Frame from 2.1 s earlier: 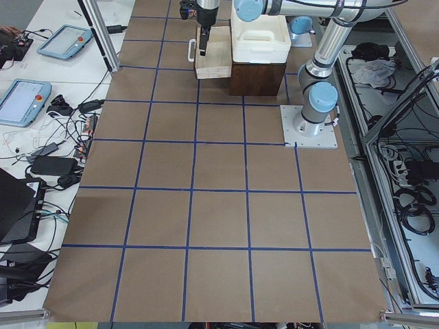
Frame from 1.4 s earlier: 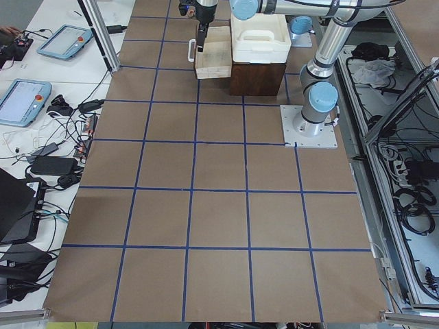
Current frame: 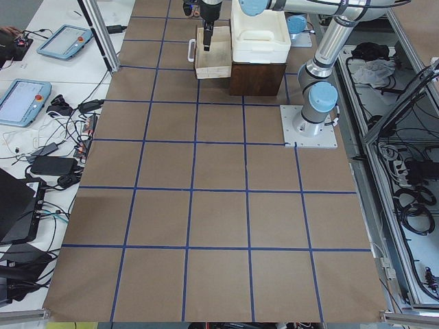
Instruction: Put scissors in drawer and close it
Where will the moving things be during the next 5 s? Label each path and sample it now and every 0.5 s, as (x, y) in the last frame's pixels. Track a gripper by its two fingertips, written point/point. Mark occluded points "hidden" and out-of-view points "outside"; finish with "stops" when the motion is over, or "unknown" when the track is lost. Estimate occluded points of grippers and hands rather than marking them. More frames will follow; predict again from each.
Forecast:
robot's right gripper: outside outside outside (201, 5)/(188, 4) (200, 9)/(189, 9) (200, 10)/(189, 10) (198, 10)/(191, 9) stops

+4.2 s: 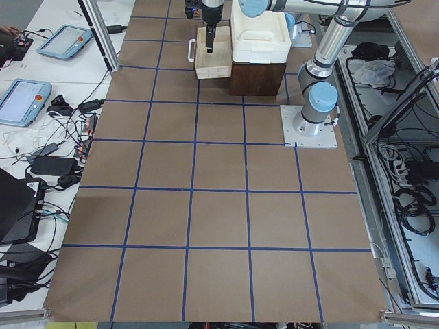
orange-handled scissors: (198, 13) hidden hidden hidden hidden hidden hidden hidden (205, 36) (209, 42) (213, 49)
robot's left gripper: (210, 53)/(212, 38) (209, 54)/(212, 39) (211, 52)/(214, 37) (214, 50)/(216, 36) (210, 44)/(213, 30) (209, 38)/(212, 24) (211, 40)/(214, 25) (213, 38)/(216, 24) stops
robot's right gripper: (198, 10)/(192, 10) (198, 10)/(193, 10) (197, 10)/(193, 9) (197, 7)/(193, 7) outside outside (202, 2)/(197, 1) (204, 18)/(198, 17) (210, 34)/(205, 34) (213, 43)/(207, 42) (217, 47)/(212, 47)

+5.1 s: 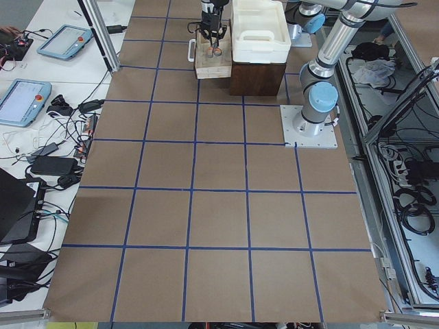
robot's left gripper: (214, 38)/(218, 23) (214, 37)/(218, 23) (214, 38)/(218, 23) (214, 39)/(218, 24) (210, 45)/(213, 30) (197, 46)/(202, 33) (184, 48)/(189, 35) (173, 51)/(177, 39) (172, 58)/(176, 46) (174, 62)/(178, 50) (177, 64)/(181, 52)
robot's right gripper: (218, 47)/(212, 47) (221, 47)/(210, 47) (221, 39)/(205, 36) (219, 16)/(205, 9) outside outside outside outside outside outside outside

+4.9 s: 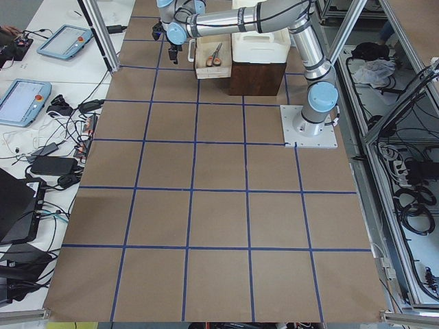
wooden drawer with white handle: (213, 52) (213, 52) (213, 52) (214, 52) (216, 52) (218, 52) (223, 52) (228, 52) (233, 51) (237, 51) (241, 51)
robot's left gripper: (176, 64)/(180, 52) (181, 65)/(184, 53) (183, 64)/(187, 52) (186, 63)/(189, 51) (188, 63)/(191, 51) (190, 63)/(193, 50) (195, 64)/(198, 52) (200, 65)/(203, 53) (207, 67)/(210, 55) (212, 66)/(214, 53) (216, 65)/(218, 52)

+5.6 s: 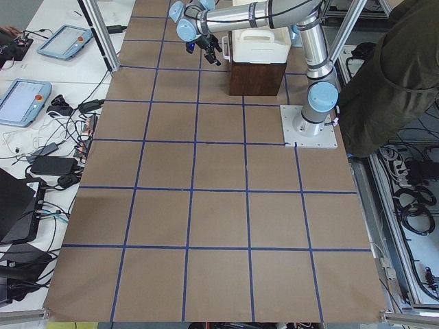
robot's left gripper: (220, 65)/(222, 52) (221, 65)/(223, 53) (215, 64)/(217, 51) (196, 62)/(198, 49) (184, 53)/(186, 39) (186, 41)/(188, 26) (198, 42)/(199, 29) (200, 51)/(201, 37) (205, 48)/(206, 34) (209, 39)/(210, 25) (216, 44)/(217, 33)

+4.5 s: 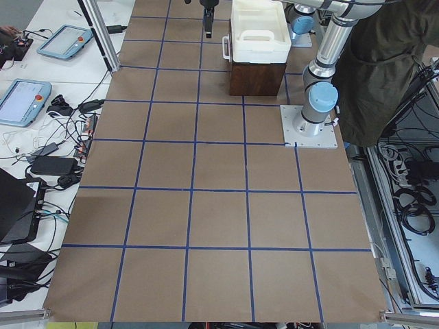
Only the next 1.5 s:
robot's left gripper: (209, 38)/(210, 25) (216, 45)/(218, 33) (214, 46)/(216, 34) (209, 46)/(211, 33)

